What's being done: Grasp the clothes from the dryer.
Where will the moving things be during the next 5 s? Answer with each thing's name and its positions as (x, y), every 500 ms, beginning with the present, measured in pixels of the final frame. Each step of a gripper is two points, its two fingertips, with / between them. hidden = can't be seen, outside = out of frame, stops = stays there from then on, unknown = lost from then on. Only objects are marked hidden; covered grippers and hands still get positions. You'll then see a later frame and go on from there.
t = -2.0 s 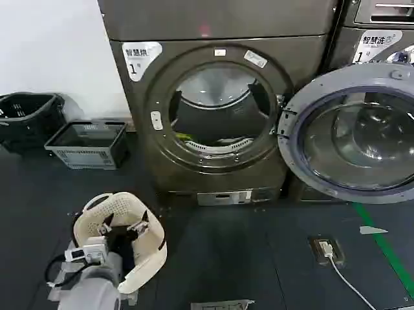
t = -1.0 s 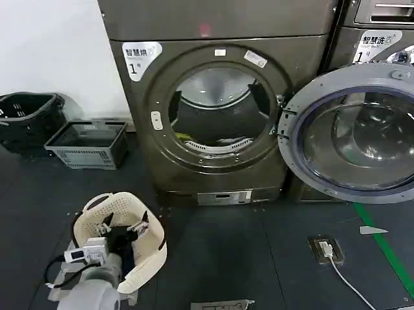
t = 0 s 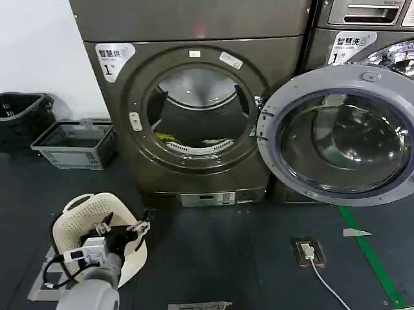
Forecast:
yellow-green garment: (166, 139) (157, 139) (148, 140) (141, 140) (135, 141) (131, 144) (129, 150) (127, 156) (123, 164) (120, 172) (117, 181)

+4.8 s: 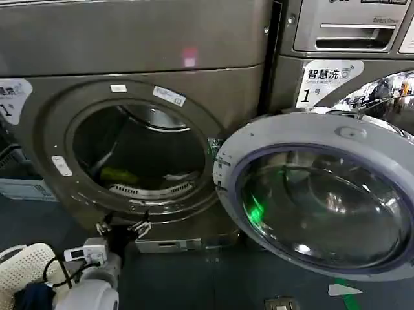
yellow-green garment: (118, 177) (114, 187) (111, 197) (109, 207) (105, 218) (107, 216) stops
left gripper: (113, 212)/(148, 210) (112, 210)/(146, 209) (113, 211)/(146, 209) (113, 211)/(146, 209) (113, 211)/(146, 209) (115, 196)/(144, 196) (122, 192)/(140, 209) (124, 200)/(129, 220) (123, 199)/(125, 219) (121, 207)/(123, 224) (120, 213)/(122, 227)

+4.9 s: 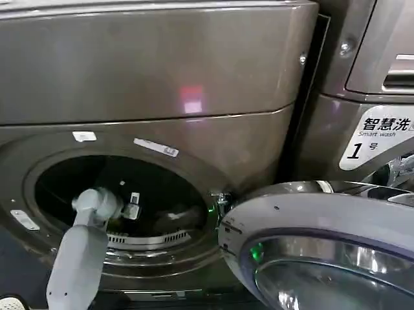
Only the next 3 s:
yellow-green garment: (107, 216) (110, 215) (112, 214) (115, 212) (129, 201) (143, 189) (157, 177)
left gripper: (120, 214)/(122, 228) (119, 211)/(122, 222) (119, 208)/(121, 215) (119, 205)/(121, 209) (126, 191)/(128, 194) (133, 176)/(136, 179) (140, 162)/(143, 163)

